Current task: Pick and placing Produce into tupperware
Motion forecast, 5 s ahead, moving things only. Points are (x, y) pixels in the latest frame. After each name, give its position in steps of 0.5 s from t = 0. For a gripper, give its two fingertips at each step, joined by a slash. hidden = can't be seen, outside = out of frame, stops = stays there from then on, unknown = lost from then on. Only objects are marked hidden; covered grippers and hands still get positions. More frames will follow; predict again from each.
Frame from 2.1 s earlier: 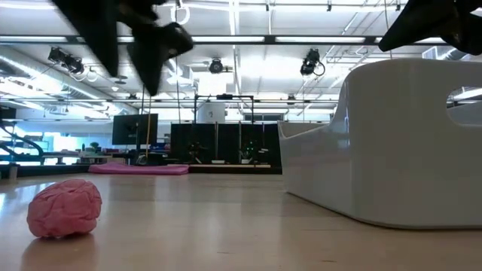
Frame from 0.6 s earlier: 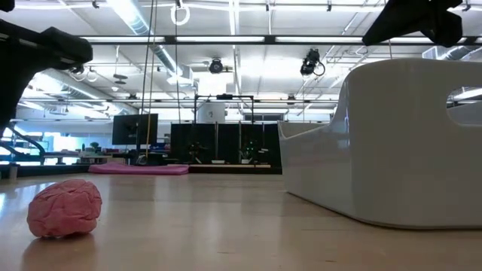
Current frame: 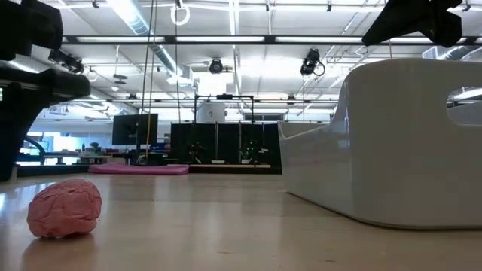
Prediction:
green toy vegetable: hidden (2, 169) (156, 91) (263, 74) (358, 71) hidden hidden hidden hidden hidden hidden
robot's left gripper: outside (11, 181)/outside (163, 107)/(133, 120) outside (366, 65)/(374, 61) (367, 81)/(377, 79) (296, 63)/(283, 52) (147, 131)/(85, 124) (120, 98)/(13, 53) (117, 144)/outside (137, 159)/(47, 135)

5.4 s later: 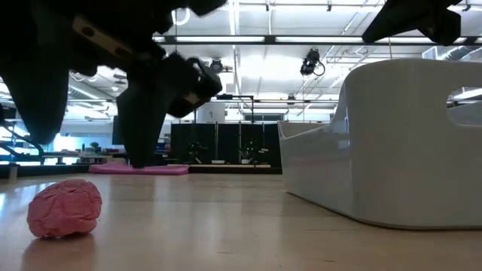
pink wrinkled ball: (65, 209) (92, 205) (119, 202) (239, 106) (349, 11) hidden hidden hidden hidden hidden hidden
robot's left gripper: (137, 163)/(48, 138) (122, 218)/(39, 217) (140, 213)/(103, 213) (278, 99)/(277, 98) (391, 29)/(396, 25) outside (423, 11)/outside outside outside outside outside
robot's right gripper: (363, 40)/(363, 41) (367, 43)/(367, 44) (374, 42)/(375, 42) (374, 42)/(375, 43) (374, 42)/(374, 43) (375, 42)/(375, 43) (378, 41)/(378, 41) (431, 45)/(431, 46) outside outside outside/(335, 0)

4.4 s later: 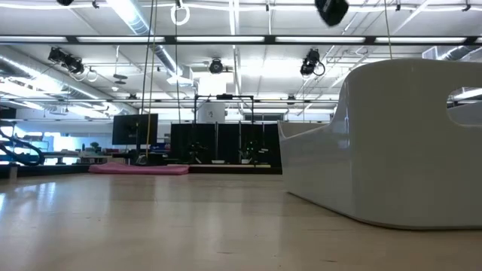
robot's left gripper: outside outside outside (97, 12)/outside (97, 12)/outside (100, 6)/outside (100, 19)/(79, 1) (99, 30)/(78, 15) (103, 40)/(83, 25) (103, 48)/(81, 32) (102, 56)/(81, 39)
robot's right gripper: outside (324, 5)/(323, 6) outside (397, 16)/(397, 17) (406, 18)/(405, 19) (426, 8)/(425, 9) (430, 36)/(429, 37) stops

